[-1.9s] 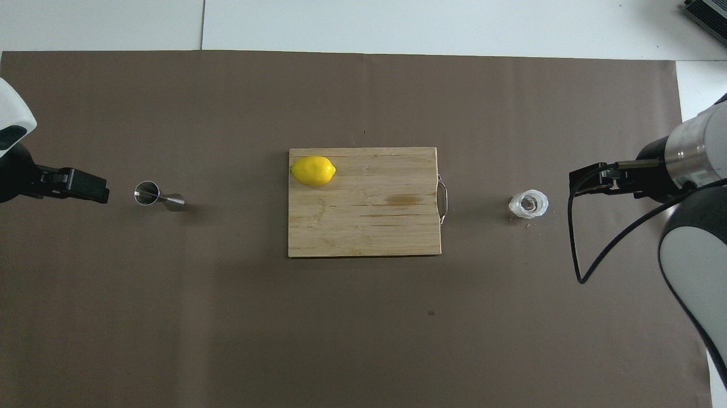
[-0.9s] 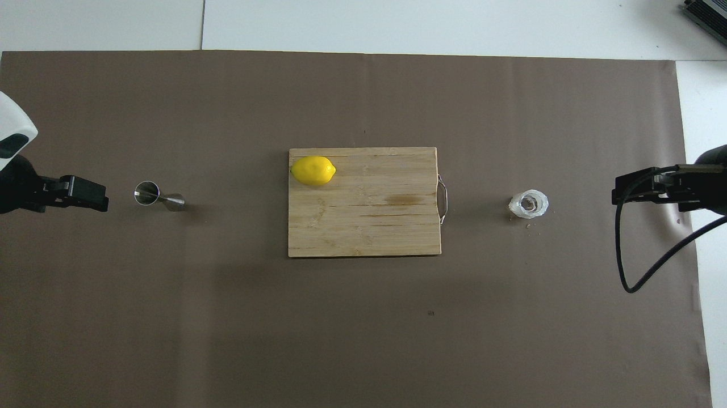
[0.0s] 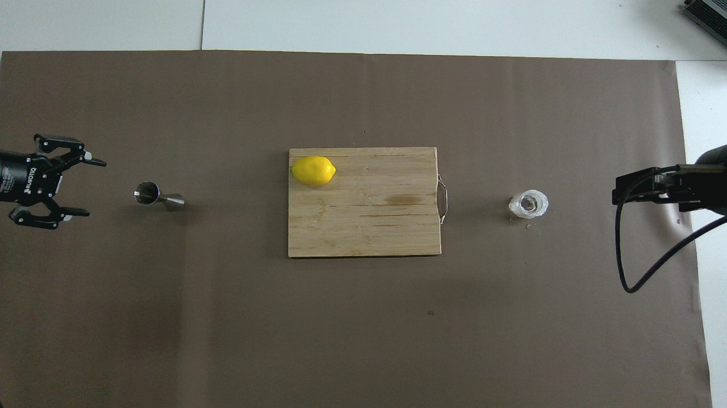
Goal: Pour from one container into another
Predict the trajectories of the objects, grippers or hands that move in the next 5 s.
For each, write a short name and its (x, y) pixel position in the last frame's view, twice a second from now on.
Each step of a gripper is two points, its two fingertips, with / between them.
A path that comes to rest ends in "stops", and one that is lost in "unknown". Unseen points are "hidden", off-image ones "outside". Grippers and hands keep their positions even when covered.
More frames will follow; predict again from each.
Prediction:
steel jigger: (158, 197) (158, 197) (158, 197) (158, 197) (158, 197) (158, 197) (158, 197) (158, 197) (158, 196) (164, 190) (219, 169)
robot's left gripper: (98, 167)/(85, 213) (109, 178)/(126, 221) (112, 183)/(142, 214) (125, 184)/(156, 213) (128, 184)/(158, 210) (131, 185)/(155, 202) (132, 184)/(156, 200) (137, 184)/(160, 198) (139, 185)/(159, 197) (142, 181)/(161, 193) (196, 151)/(214, 166)

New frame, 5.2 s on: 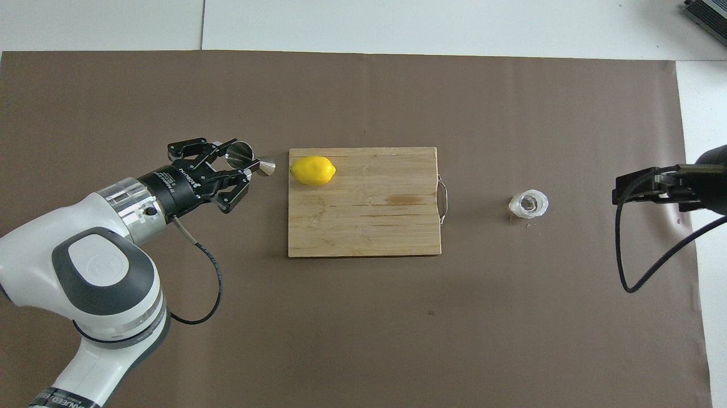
steel jigger: (248, 159) (332, 173) (370, 173) (384, 181) (388, 189) stops
robot's left gripper: (232, 144)/(251, 162) (327, 159)/(345, 180) (361, 157)/(380, 176) (383, 172)/(400, 190) (384, 178)/(401, 196) (379, 176)/(399, 198) (373, 158)/(403, 196) (338, 135)/(352, 184) (310, 112)/(314, 165) (231, 80)/(238, 136) (203, 106)/(185, 156)
robot's right gripper: (677, 204)/(615, 198) (677, 204)/(615, 198) (677, 204)/(615, 198) (677, 204)/(615, 198) (678, 204)/(615, 198) (681, 204)/(618, 197) (681, 204)/(618, 197) (678, 208)/(616, 201) (672, 214)/(610, 209) (662, 214)/(600, 211) (659, 209)/(599, 217)

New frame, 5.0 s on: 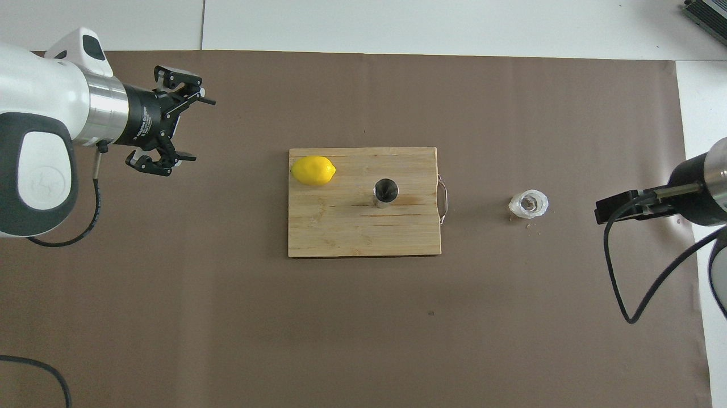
robot's left gripper: (208, 103)/(192, 155) (178, 125)/(139, 160) (156, 162)/(103, 170) (163, 186)/(108, 182) (124, 179)/(64, 183) (108, 182)/(43, 186) (104, 183)/(40, 188) (106, 197)/(42, 202) stops
robot's right gripper: (660, 210)/(599, 216) (658, 207)/(600, 221) (653, 208)/(600, 232) (624, 202)/(592, 246) (598, 198)/(581, 247) (568, 193)/(567, 239) (549, 181)/(550, 223) (536, 185)/(539, 226) (527, 193)/(528, 232) (523, 196)/(524, 234) (517, 198)/(516, 228)

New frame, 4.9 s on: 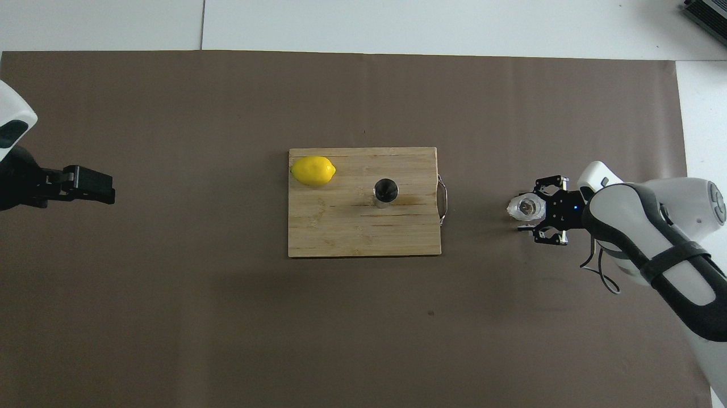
small clear glass: (526, 207) (525, 208) (511, 193) (482, 173) (442, 163) (419, 165) hidden hidden (420, 168) stops
robot's right gripper: (519, 197)/(519, 230) (514, 201)/(514, 221) (507, 185)/(504, 206) (477, 167)/(471, 189) (444, 157)/(436, 180) (428, 155)/(424, 179) (420, 154)/(419, 179) (410, 157)/(413, 182) stops

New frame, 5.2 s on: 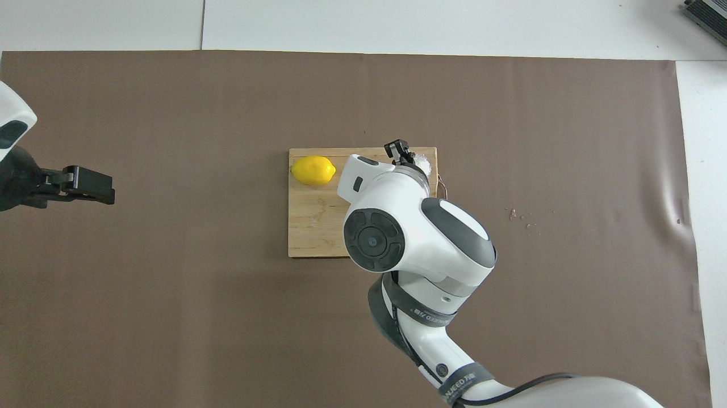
small clear glass: (417, 168) (412, 171) (409, 172) hidden hidden (451, 193) (488, 209) (517, 222) (530, 223) (527, 219) (524, 215)
robot's right gripper: (408, 157)/(417, 179) (404, 162)/(411, 185) (400, 164)/(405, 187) (411, 161)/(414, 185) (424, 162)/(426, 186) (453, 188)/(455, 210) (479, 203)/(482, 224) (510, 216)/(514, 237) (522, 216)/(526, 236) (518, 213)/(522, 233) (514, 209)/(518, 229)

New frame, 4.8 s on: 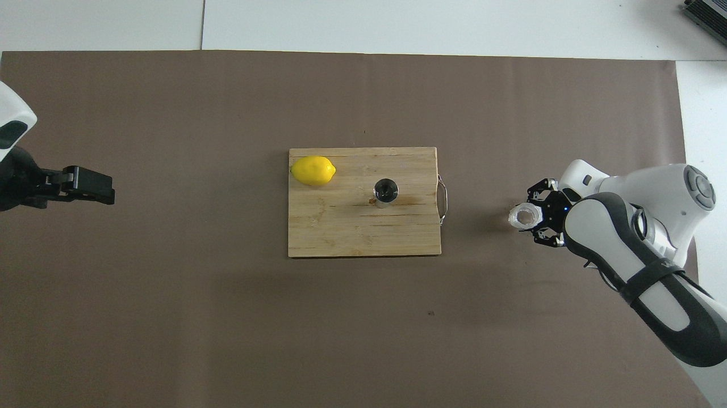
robot's right gripper: (516, 209)/(519, 229) (515, 202)/(520, 235) (529, 186)/(531, 229) (557, 154)/(544, 203) (581, 140)/(547, 181) (598, 161)/(547, 175) (609, 190)/(549, 192) (613, 200)/(553, 201) (618, 198)/(559, 200) (619, 197)/(560, 199) (626, 195)/(566, 197)

